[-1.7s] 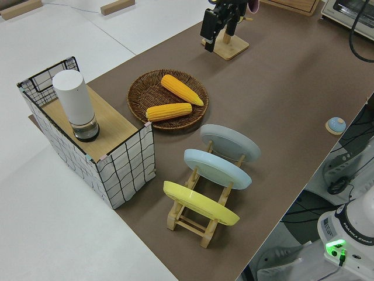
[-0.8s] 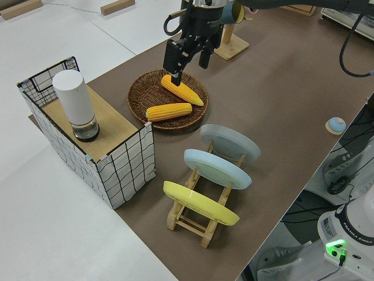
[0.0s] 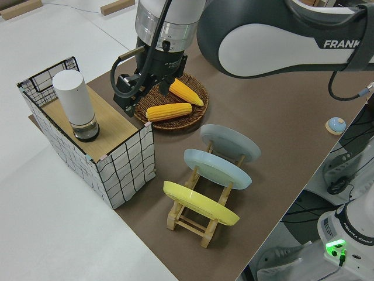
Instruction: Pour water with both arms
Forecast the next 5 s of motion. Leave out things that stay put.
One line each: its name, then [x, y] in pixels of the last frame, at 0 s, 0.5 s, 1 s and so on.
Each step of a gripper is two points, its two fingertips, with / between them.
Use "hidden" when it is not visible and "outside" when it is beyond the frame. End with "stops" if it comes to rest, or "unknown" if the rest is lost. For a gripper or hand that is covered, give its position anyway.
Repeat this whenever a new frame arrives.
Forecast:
robot's left gripper: [161, 94]/[130, 113] [137, 114]/[101, 136] [119, 115]/[83, 137] [109, 105]/[76, 127] [103, 98]/[69, 118] [94, 102]/[61, 124] [94, 102]/[62, 123] [93, 100]/[61, 120] [92, 100]/[60, 120] stops

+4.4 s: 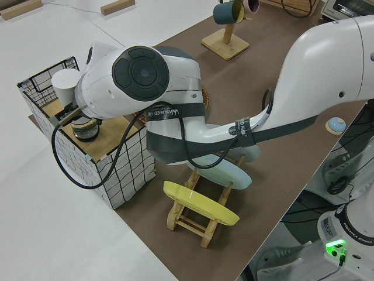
white and clear water bottle: [76, 105] [76, 105] [76, 105] [76, 105] [76, 105] [76, 104] [76, 103] [76, 100] [76, 96] [77, 93] [77, 89]
robot's left gripper: [91, 98]/[60, 118] [91, 99]/[61, 118] [89, 100]/[62, 117] [88, 101]/[64, 116] [86, 102]/[64, 116] [86, 102]/[64, 116] [85, 102]/[64, 116] [85, 102]/[64, 116] [86, 93]/[65, 107] [85, 91]/[64, 105] [84, 88]/[63, 102]

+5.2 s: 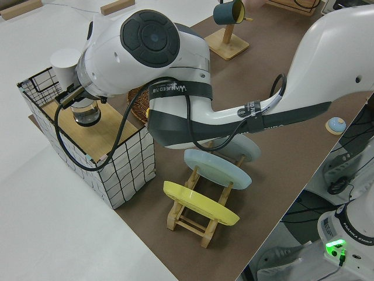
white and clear water bottle: [77, 88] [82, 77] [87, 67] [94, 57] [107, 48] [119, 39] [135, 38] [154, 44] [175, 49] [194, 51] [207, 53]
pink mug: [255, 1] hidden hidden hidden hidden [293, 4] hidden hidden hidden [254, 41] [249, 48]
robot's left gripper: [85, 85]/[64, 100] [92, 78]/[70, 93] [96, 71]/[74, 86] [102, 50]/[80, 65] [111, 42]/[90, 57] [122, 37]/[103, 51] [143, 43]/[125, 58] [160, 47]/[144, 62] [182, 50]/[168, 65] [200, 48]/[187, 62] [213, 49]/[199, 62]
robot's right gripper: outside outside outside outside outside outside [300, 13]/[299, 13] [297, 15]/[297, 15] [278, 27]/[277, 27] [260, 40]/[259, 40] [246, 50]/[244, 50]

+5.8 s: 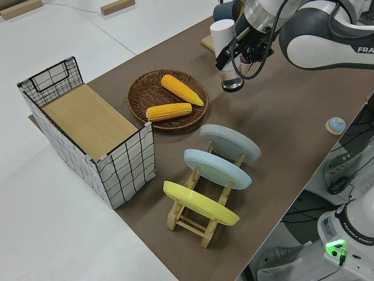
white and clear water bottle: [227, 56] [229, 59] [231, 63] [233, 66] [237, 69] [246, 68] [254, 69] [256, 75] [259, 82] [261, 87] [263, 90]
pink mug: [241, 58] [240, 69] [238, 79] [237, 89] stops
robot's left gripper: [232, 56]/[219, 67] [232, 58]/[220, 69] [233, 61]/[220, 72] [237, 66]/[225, 77] [241, 69]/[228, 79] [249, 68]/[236, 77] [259, 70]/[246, 79] [265, 77]/[253, 84] [265, 81]/[253, 89] [264, 88]/[253, 95] [267, 91]/[256, 98]
robot's right gripper: [244, 70]/[243, 70] [243, 81]/[242, 81] [250, 80]/[236, 79] [253, 77]/[234, 75] [263, 50]/[245, 49] outside/[273, 5] outside outside outside outside outside

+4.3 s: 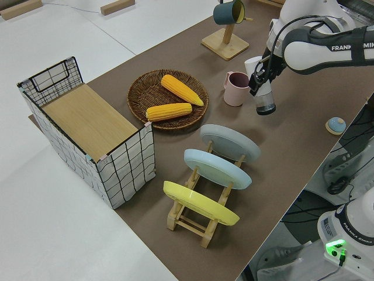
white and clear water bottle: [261, 86] [263, 89] [263, 91] [264, 93] [264, 94] [263, 94] [263, 93] [263, 92] stops
robot's left gripper: [264, 87]/[252, 94] [266, 90]/[255, 97] [268, 94]/[256, 101] [266, 93]/[255, 100] [267, 94]/[255, 102] [267, 94]/[255, 101] [267, 93]/[255, 100] [267, 92]/[255, 100] stops

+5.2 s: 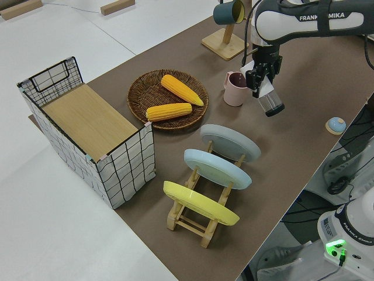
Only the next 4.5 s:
white and clear water bottle: [263, 89] [263, 89] [264, 89] [257, 89] [251, 89] [244, 88] [226, 79] [208, 55] [181, 42] [150, 35]
robot's left gripper: [267, 89]/[256, 97] [267, 89]/[256, 97] [267, 89]/[256, 97] [264, 87]/[253, 95] [265, 91]/[254, 100] [249, 89]/[239, 99] [228, 79]/[219, 90] [213, 57]/[203, 69] [187, 36]/[176, 49] [154, 22]/[141, 36]

